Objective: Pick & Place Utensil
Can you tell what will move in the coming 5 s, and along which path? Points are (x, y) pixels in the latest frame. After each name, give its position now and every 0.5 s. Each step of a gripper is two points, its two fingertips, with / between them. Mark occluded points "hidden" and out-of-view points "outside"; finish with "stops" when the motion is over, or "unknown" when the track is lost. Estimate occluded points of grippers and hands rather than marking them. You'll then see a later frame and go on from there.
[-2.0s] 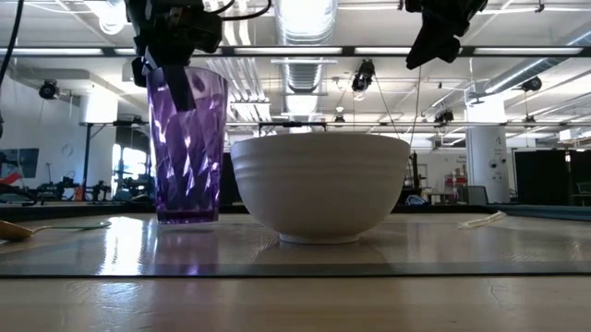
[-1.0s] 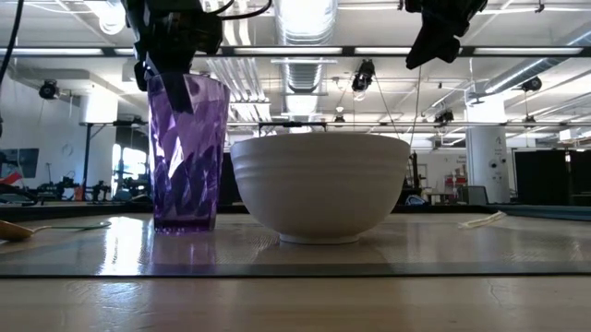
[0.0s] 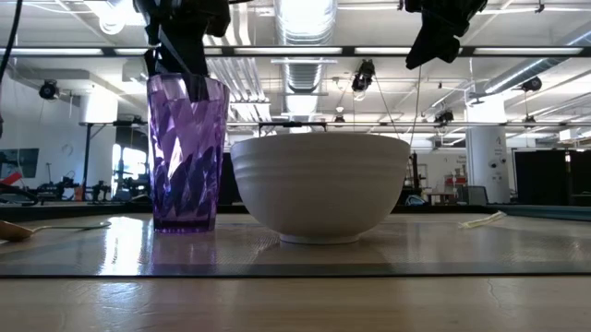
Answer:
robot's left gripper: (201, 95)/(206, 84) (177, 70)/(182, 58) (139, 56)/(147, 44) (86, 67)/(99, 57) (58, 105)/(76, 94) (27, 152)/(48, 144) (22, 189)/(44, 182) (27, 209)/(48, 204) (34, 220)/(55, 217) (20, 228)/(37, 228) (22, 228)/(23, 228)

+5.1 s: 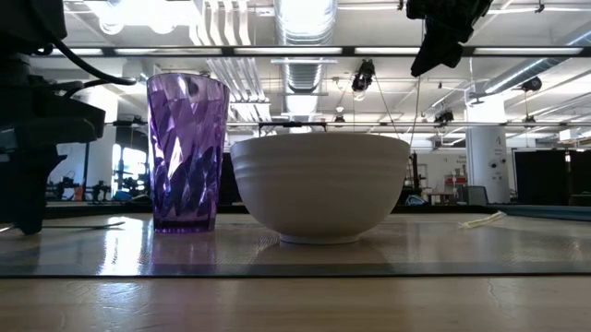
gold spoon with green handle: (42, 227) (41, 213) (61, 165) (92, 127) (134, 69) (175, 10) (203, 28) (242, 33) (264, 37) (272, 42) (273, 44)
robot's left gripper: (21, 228)/(22, 228) (22, 208)/(22, 208) (68, 159)/(68, 159) (113, 118)/(114, 117) (150, 65)/(150, 65) outside (208, 22)/(208, 22) (242, 29)/(242, 29) (265, 34)/(266, 34) (272, 43)/(272, 43) (273, 42)/(274, 42)
robot's right gripper: (413, 72)/(413, 75) (413, 72)/(413, 75) (413, 72)/(413, 75) (413, 72)/(413, 75) (413, 72)/(413, 75) (408, 78)/(408, 82) (404, 50)/(402, 54) (371, 13)/(369, 17) outside/(348, 1) outside/(332, 7) outside/(309, 10)

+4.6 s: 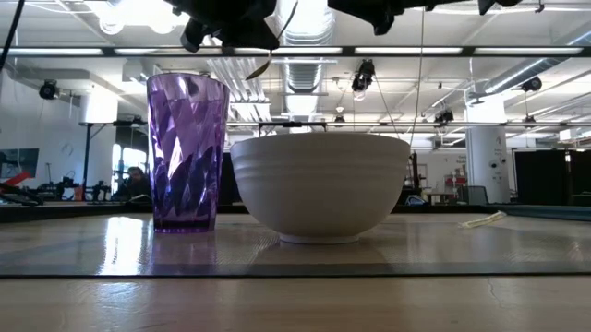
gold spoon with green handle: (273, 43) (273, 44) (273, 45) (272, 50) (279, 57) (297, 62) (354, 47) (378, 46) (394, 48) (399, 61) (380, 81)
robot's left gripper: (273, 44)/(273, 43) (273, 42)/(274, 42) (273, 44)/(273, 44) (272, 44)/(273, 44) (273, 46)/(273, 46) (273, 45)/(281, 42) (267, 35)/(279, 28) (264, 16)/(272, 3) stops
robot's right gripper: outside/(329, 3) outside/(303, 9) (286, 7)/(296, 19) (283, 25)/(285, 28) (282, 25)/(282, 25) (297, 35)/(297, 35) (352, 11)/(352, 11) (396, 18)/(396, 18) (404, 27)/(404, 27) (406, 44)/(406, 44) (389, 60)/(389, 60)

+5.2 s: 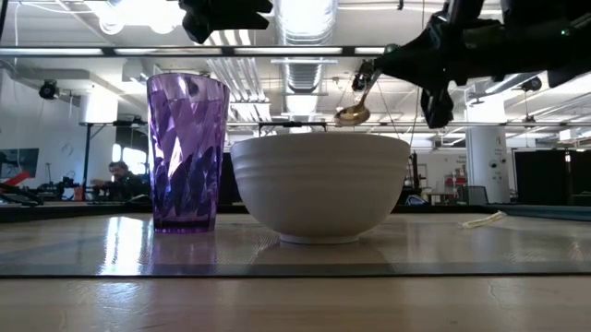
gold spoon with green handle: (367, 89) (343, 108) (332, 136) (328, 148) (326, 154) (325, 158) hidden hidden hidden hidden hidden
robot's right gripper: (373, 66)/(373, 66) (343, 83)/(343, 83) (330, 113)/(330, 113) (325, 124)/(325, 124) (326, 135)/(326, 135) (329, 146)/(329, 146) (333, 157)/(334, 160) (333, 149)/(335, 159) (343, 152)/(346, 165) (373, 133)/(374, 145) (432, 122)/(431, 131)

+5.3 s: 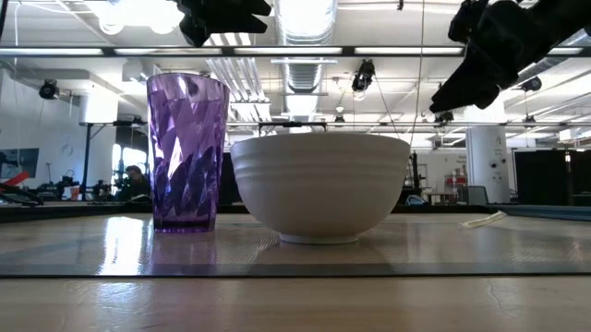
yellow wrapped straw: (483, 220) (483, 220) (483, 220) (483, 220) (483, 220) (487, 220) (495, 219) (503, 219) (505, 205) (489, 165) (434, 106)
robot's right gripper: (433, 102)/(431, 110) (445, 99)/(440, 101) (461, 139)/(448, 136) (484, 184)/(462, 180) (503, 216)/(477, 211) (499, 225)/(475, 219) (497, 230)/(482, 228) (484, 224)/(484, 224) (484, 211)/(484, 211) (456, 154)/(456, 154) (407, 77)/(407, 77)

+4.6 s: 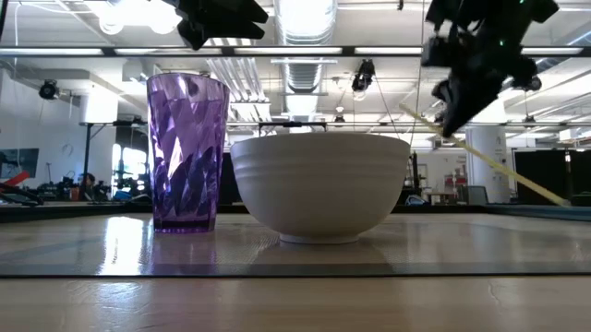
yellow wrapped straw: (484, 155) (422, 93) (407, 43) (372, 8) (329, 7) (293, 15) (282, 21) (285, 23) (288, 24) (264, 14) (239, 4)
robot's left gripper: (259, 31)/(264, 17) (260, 28)/(265, 15) (267, 12)/outside outside outside outside outside outside outside outside outside
robot's right gripper: (445, 138)/(445, 138) (401, 66)/(401, 66) outside outside outside outside outside outside outside outside outside/(397, 2)

